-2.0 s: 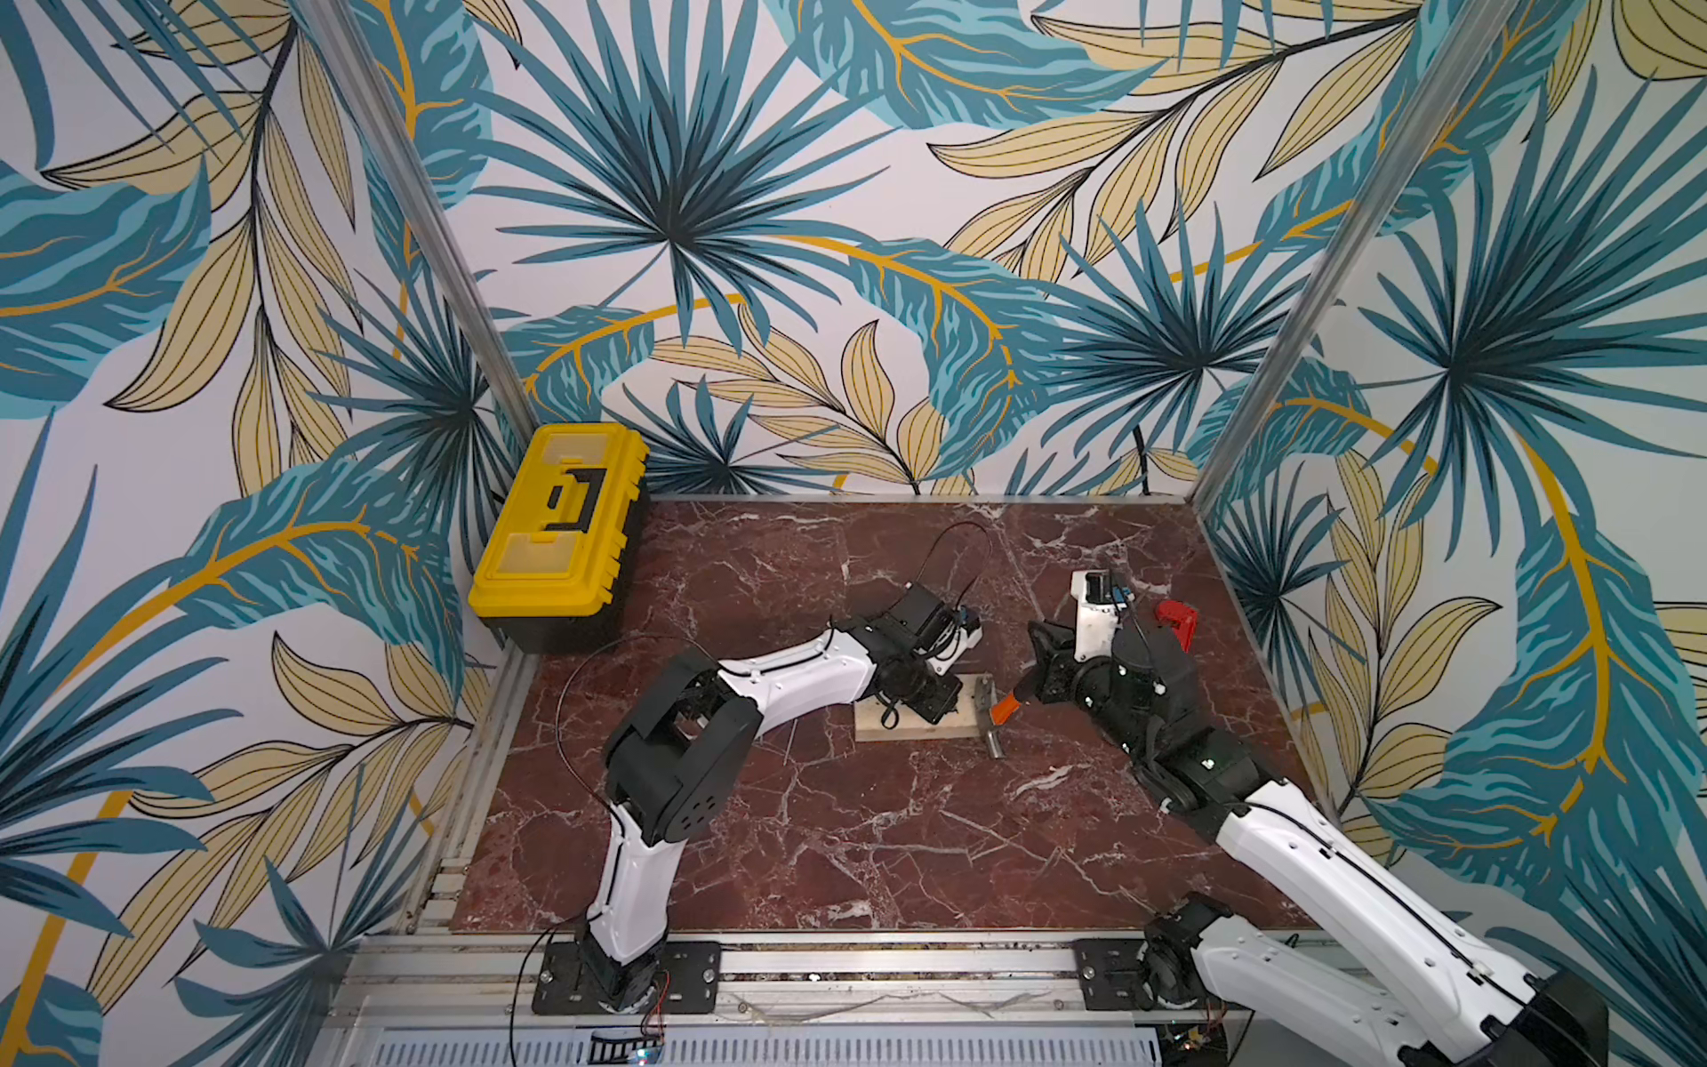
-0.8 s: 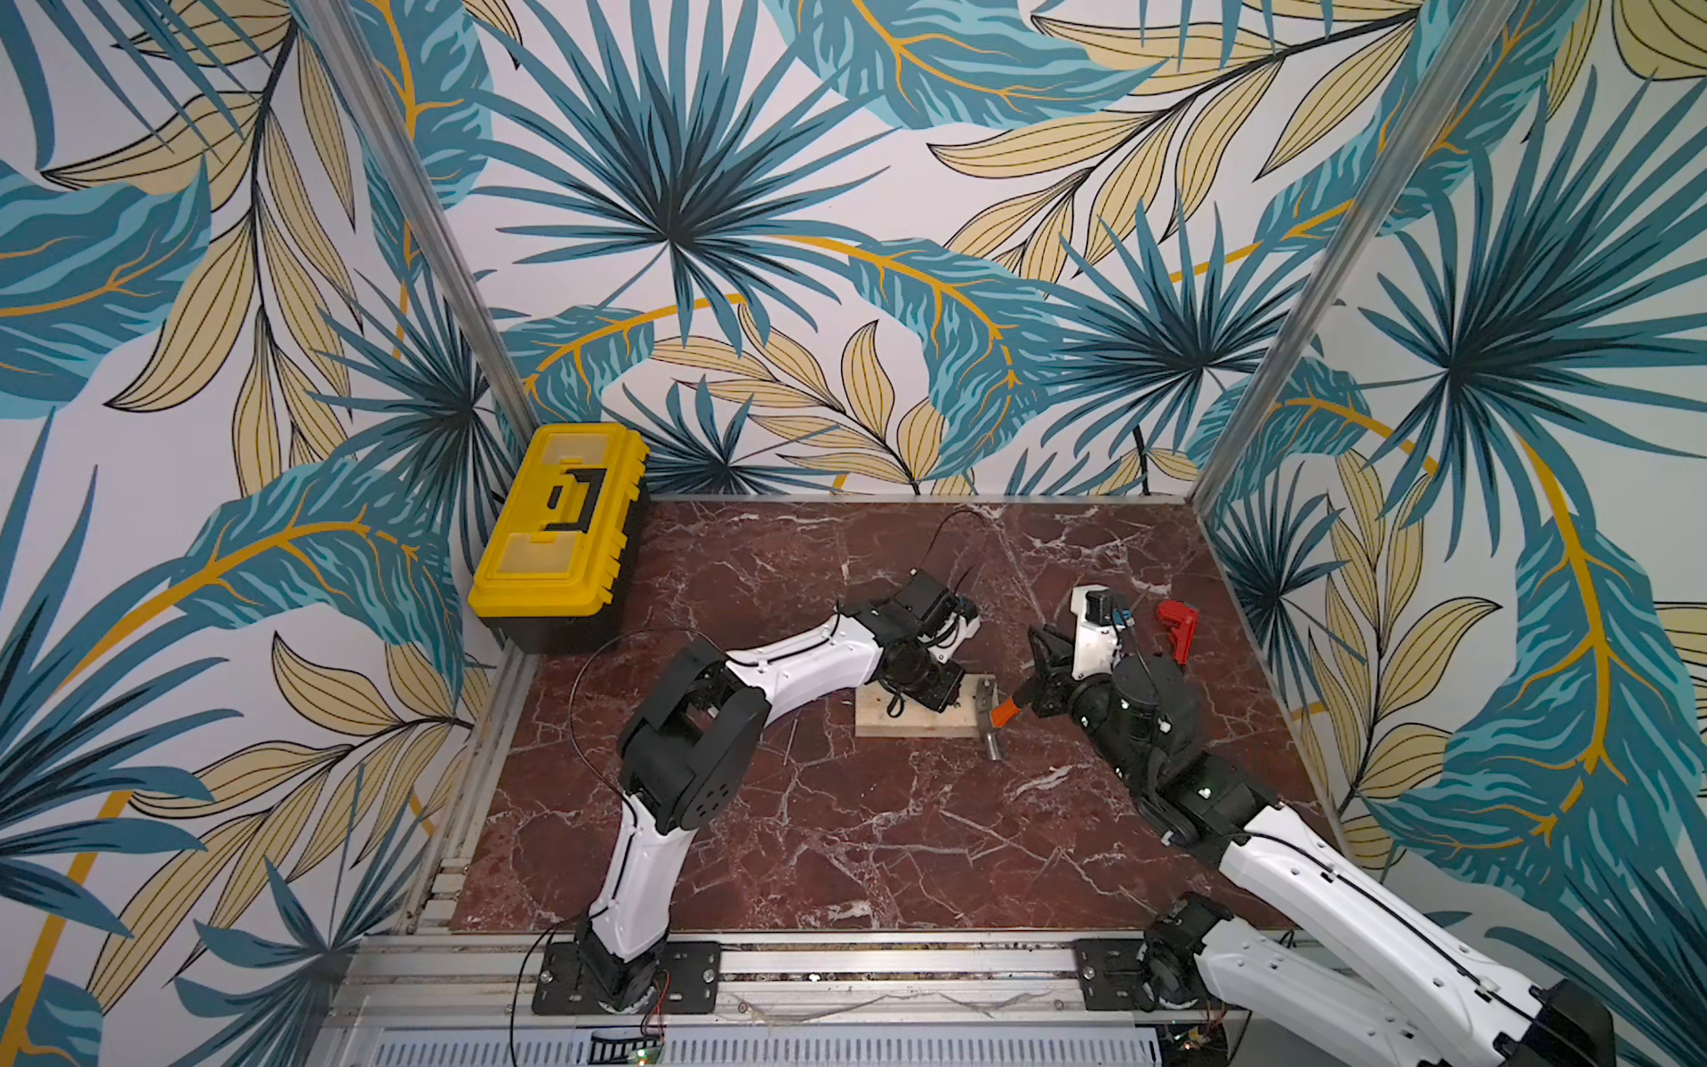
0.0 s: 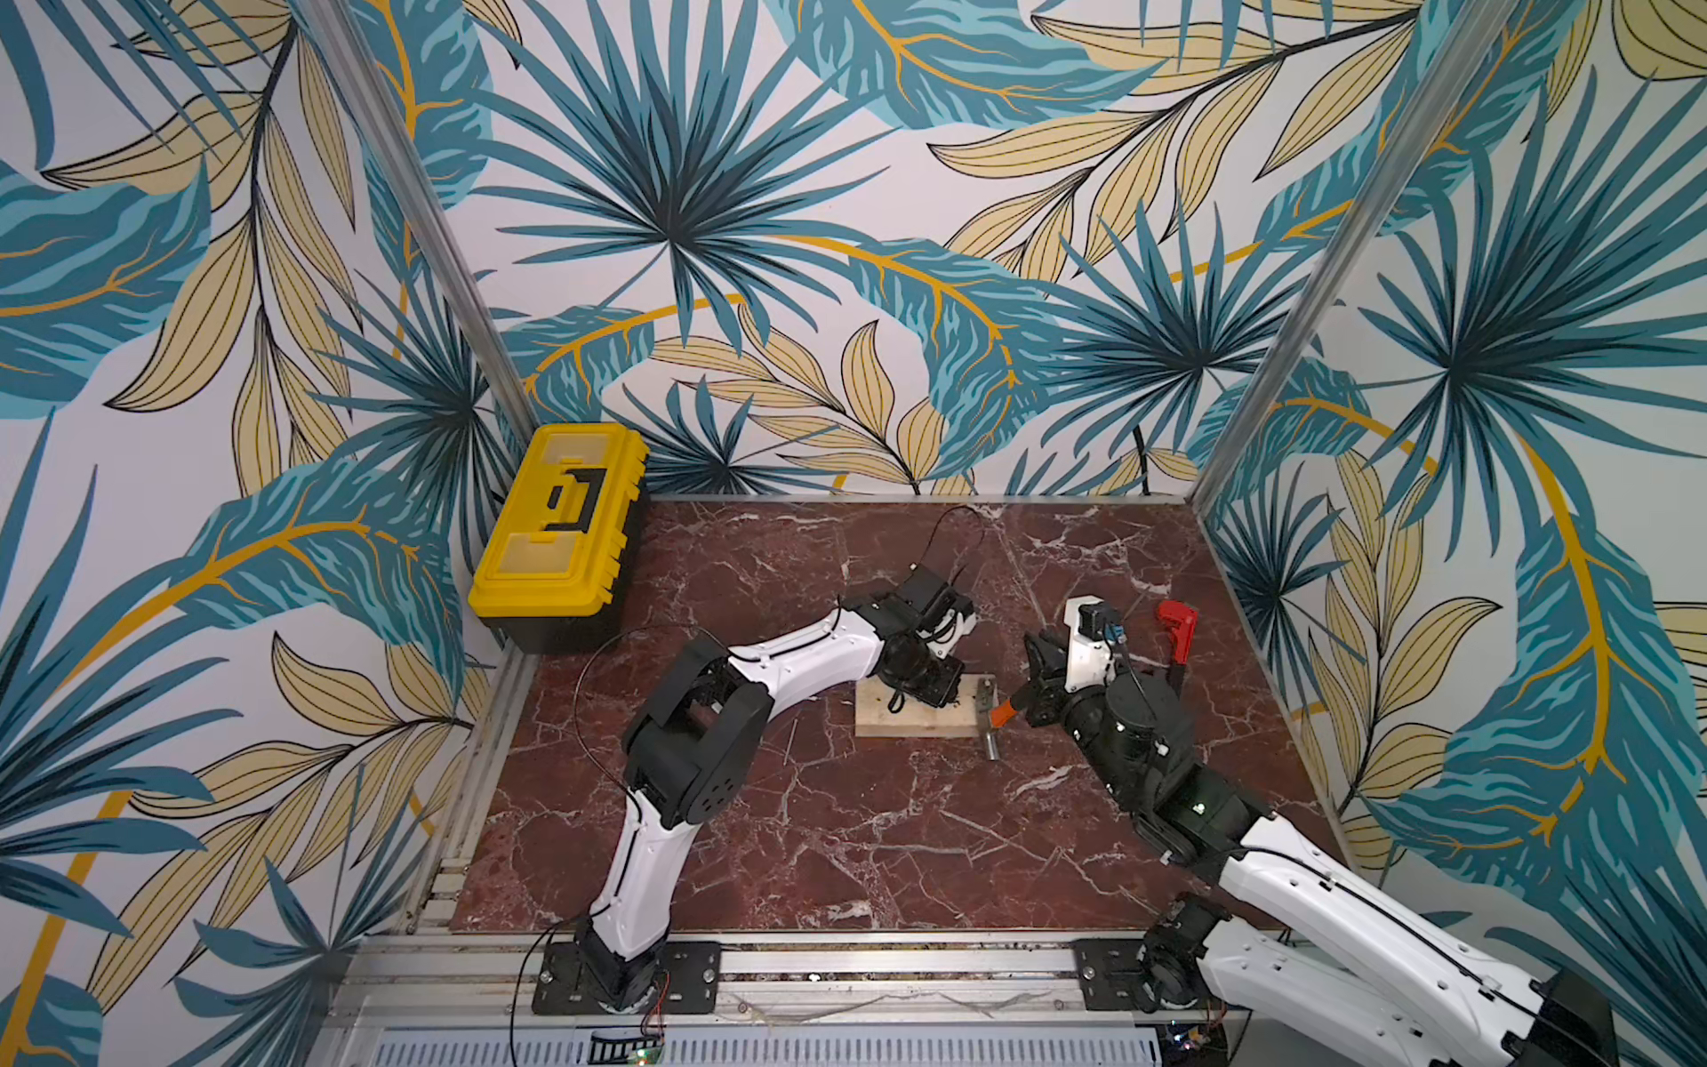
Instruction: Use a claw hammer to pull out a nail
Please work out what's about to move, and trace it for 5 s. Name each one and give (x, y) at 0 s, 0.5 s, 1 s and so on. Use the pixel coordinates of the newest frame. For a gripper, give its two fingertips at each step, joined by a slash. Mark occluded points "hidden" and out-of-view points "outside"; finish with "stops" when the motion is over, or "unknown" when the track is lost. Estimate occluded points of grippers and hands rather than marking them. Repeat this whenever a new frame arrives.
claw hammer with orange and black handle: (1019, 702) (1021, 704) (1026, 706) (1029, 708) (1031, 709) (1032, 710) (1038, 712) (1038, 712) (1042, 717) (1045, 720) (1054, 726)
right gripper: (1024, 691)/(1040, 707) (1027, 694)/(1043, 710) (1033, 696)/(1047, 714) (1039, 697)/(1050, 716) (1044, 698)/(1053, 717) (1046, 699)/(1054, 718) (1051, 702)/(1059, 720) (1051, 702)/(1059, 720) (1058, 707)/(1064, 725) stops

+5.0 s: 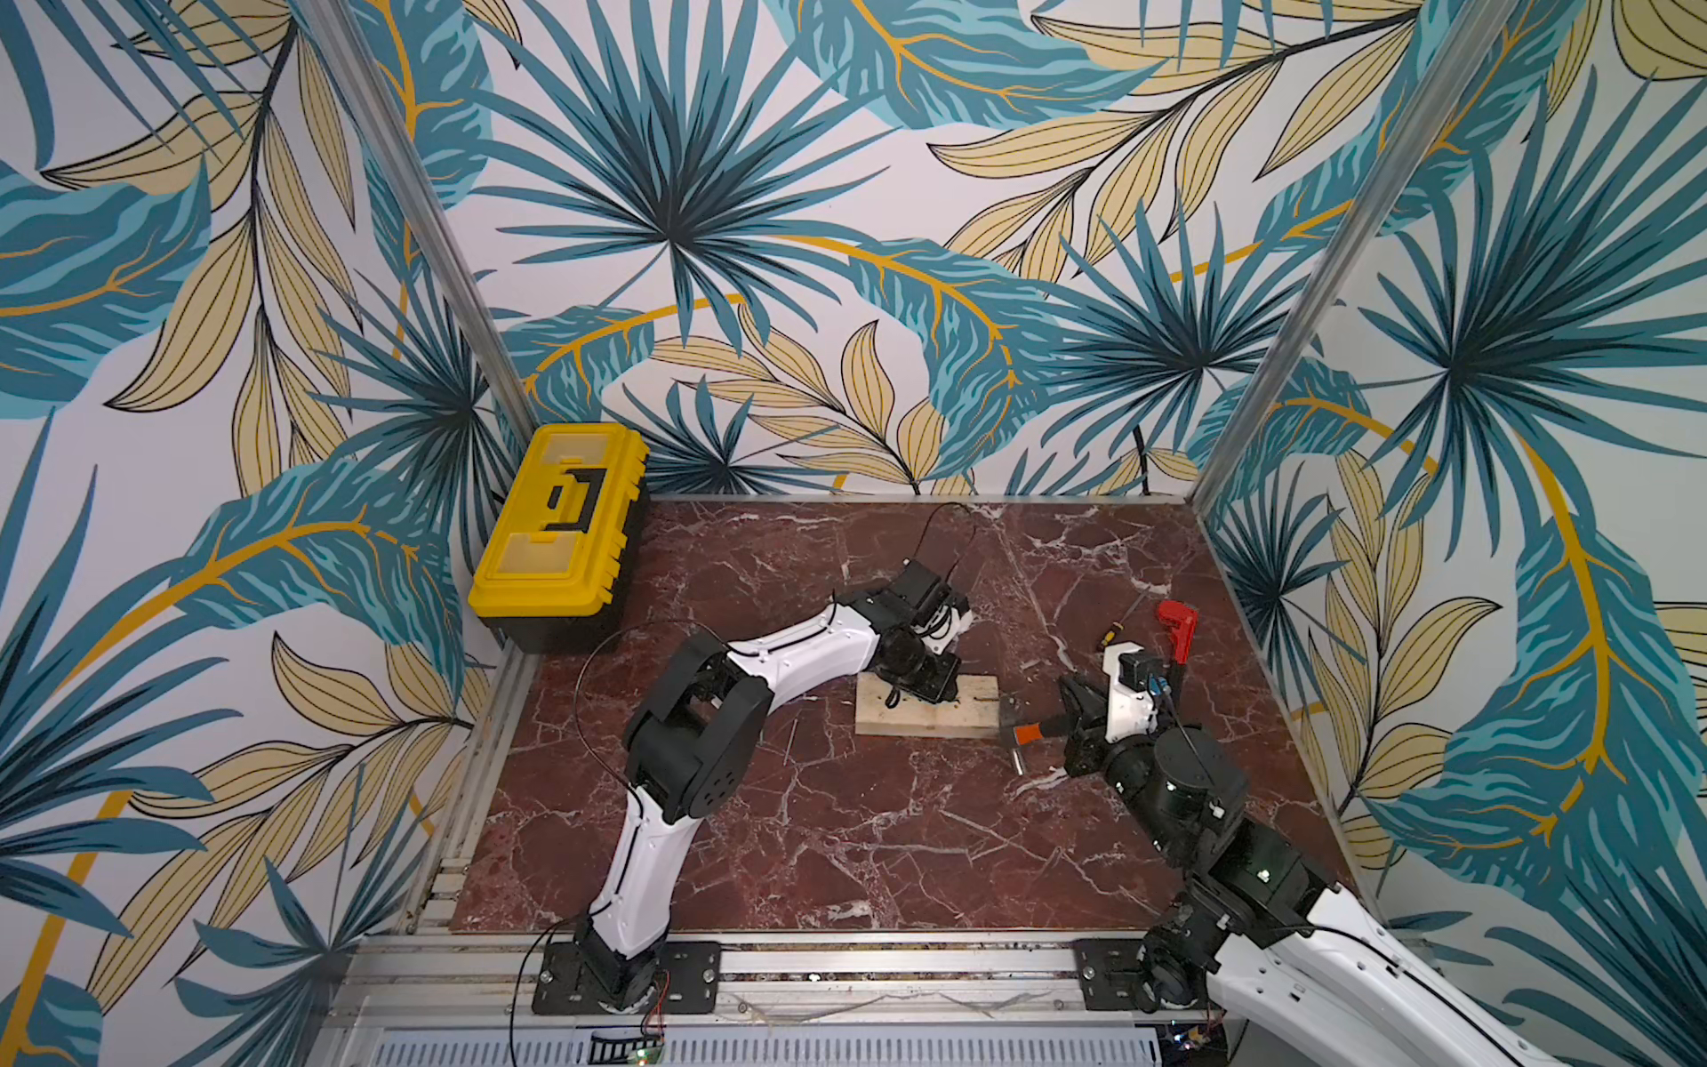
claw hammer with orange and black handle: (1054, 726) (1071, 725) (1083, 721) (1059, 726) (1027, 718) (1003, 728) stops
thin metal nail: (987, 699) (1003, 709) (1014, 716) (992, 731) (952, 739) (928, 750) (927, 750) (926, 750) (926, 750) (923, 750) (902, 752)
left gripper: (939, 704)/(955, 686) (932, 695)/(949, 674) (924, 685)/(943, 661) (888, 712)/(915, 680) (891, 766)/(912, 742) (899, 792)/(918, 771) (902, 792)/(919, 768) (904, 792)/(920, 766) (912, 776)/(926, 752) (918, 763)/(926, 750) (895, 764)/(904, 748)
right gripper: (1070, 712)/(1075, 731) (1080, 709)/(1089, 729) (1089, 703)/(1102, 724) (1072, 694)/(1091, 710) (1048, 678)/(1067, 694) (1027, 680)/(1046, 696) (1031, 679)/(1050, 695) (1035, 678)/(1054, 694) (1035, 678)/(1054, 694) (1038, 675)/(1056, 691) (1026, 682)/(1044, 696)

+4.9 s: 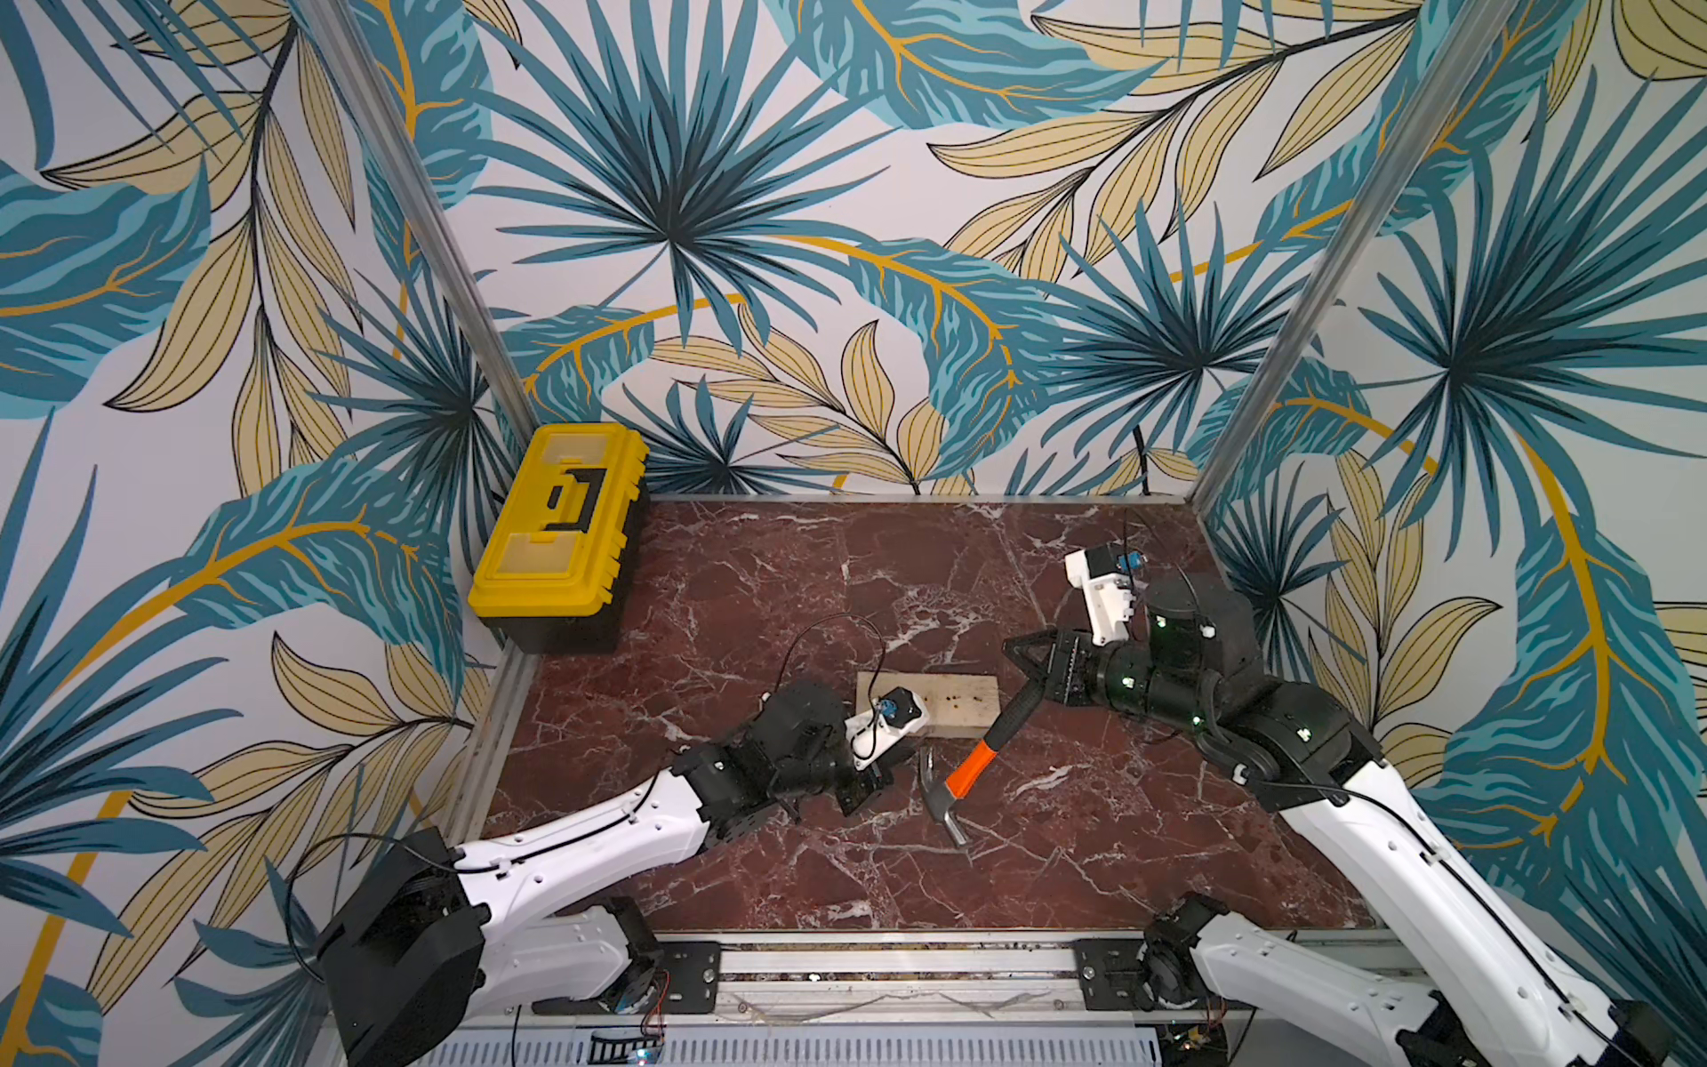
claw hammer with orange and black handle: (998, 736) (1011, 726) (1016, 730) (1019, 731) (1021, 731) (1033, 725) (1058, 693) (1085, 648) (1095, 622) (1094, 627) (1096, 650)
thin metal nail: (912, 752) (836, 749) (816, 745) (814, 740) (814, 739) (814, 739) (814, 739) (814, 739) (814, 739) hidden (814, 739)
left gripper: (907, 763)/(915, 750) (826, 768)/(839, 742) (813, 766)/(826, 746) (808, 763)/(827, 745) (808, 763)/(829, 742) (820, 744)/(835, 715) (829, 724)/(840, 692) (840, 727)/(854, 698) (852, 747)/(870, 720) (858, 755)/(876, 728) (865, 755)/(881, 728)
right gripper: (1024, 683)/(1043, 696) (1035, 678)/(1054, 694) (1037, 685)/(1056, 698) (1040, 686)/(1059, 699) (1045, 686)/(1063, 701) (1055, 682)/(1074, 698) (1080, 658)/(1095, 674) (1107, 622)/(1120, 639) (1119, 600)/(1129, 618) (1118, 609)/(1125, 626) (1118, 638)/(1123, 657)

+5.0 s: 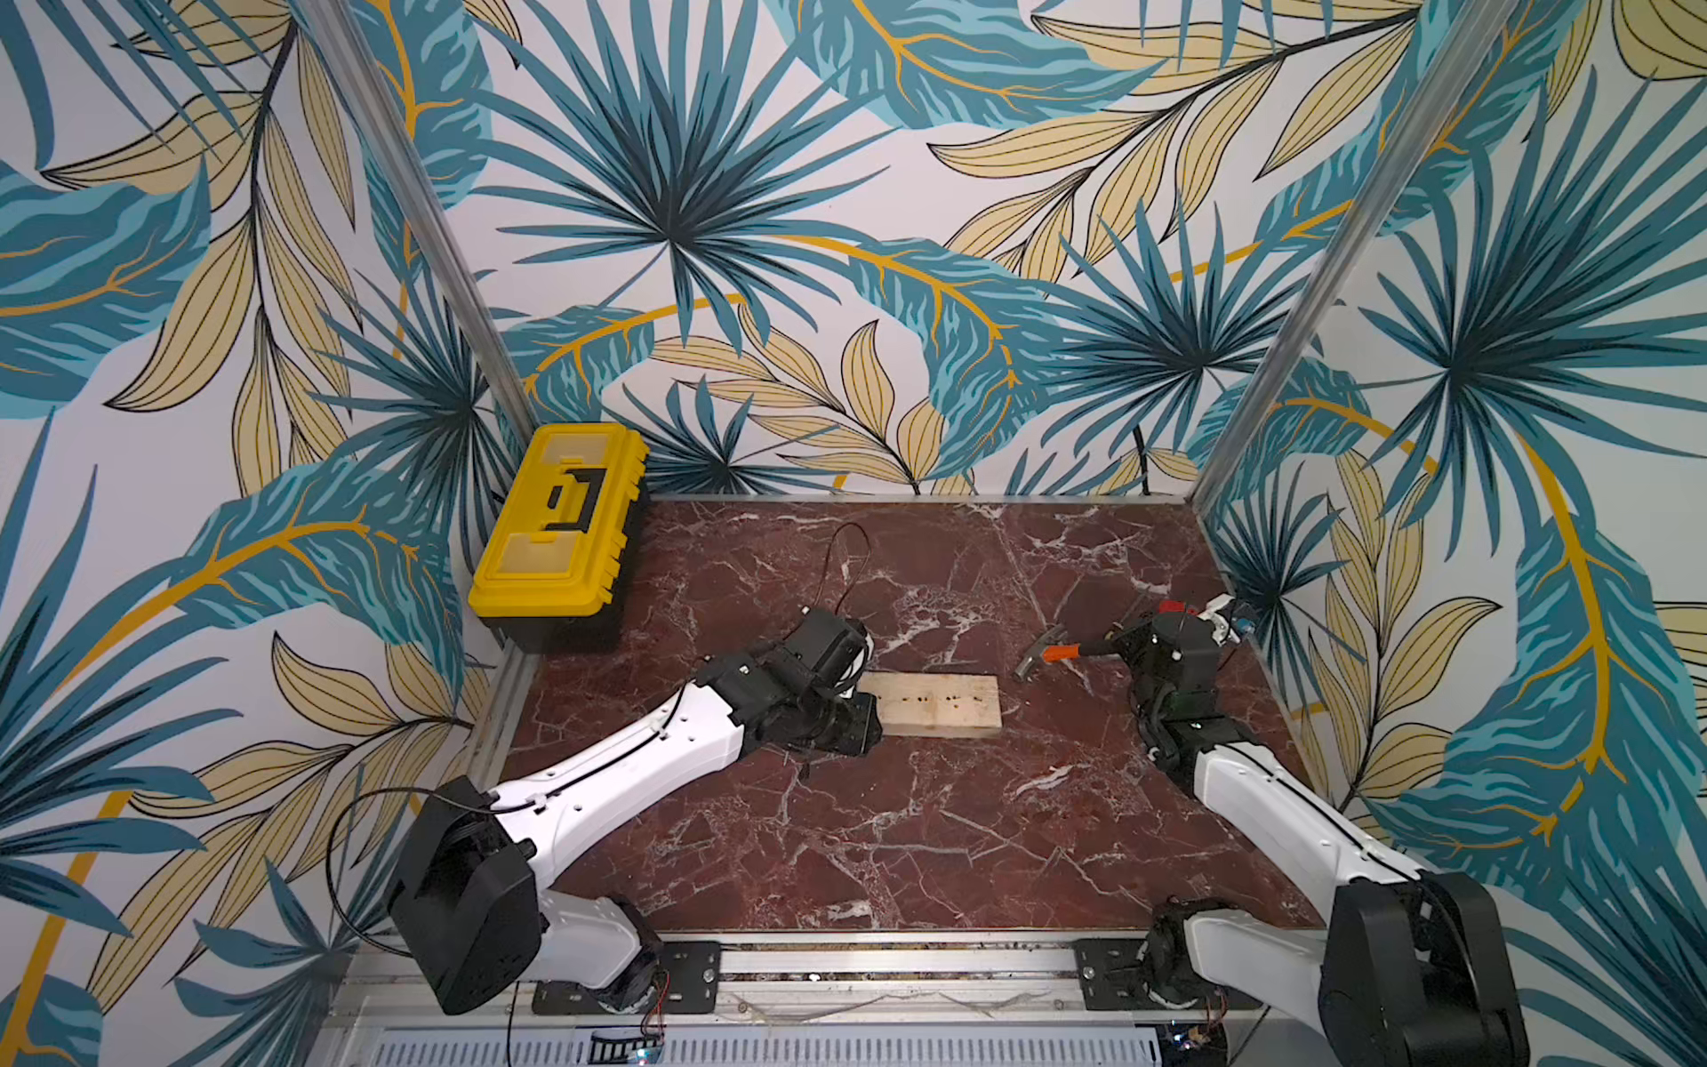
claw hammer with orange and black handle: (1096, 648) (1095, 678) (1091, 703) (1088, 713) stops
left gripper: (864, 755)/(880, 728) (873, 752)/(888, 725) (878, 750)/(893, 723) (874, 748)/(888, 717) (865, 742)/(873, 703) (855, 737)/(859, 688) (747, 696)/(662, 694) (712, 662)/(609, 677) (699, 643)/(600, 655) stops
right gripper: (1118, 635)/(1123, 654) (1124, 682)/(1120, 699) (1130, 721)/(1118, 736) (1133, 729)/(1123, 744) (1132, 704)/(1136, 725) (1131, 680)/(1150, 705) (1097, 649)/(1186, 663) (1080, 660)/(1195, 671) (1065, 662)/(1180, 671) stops

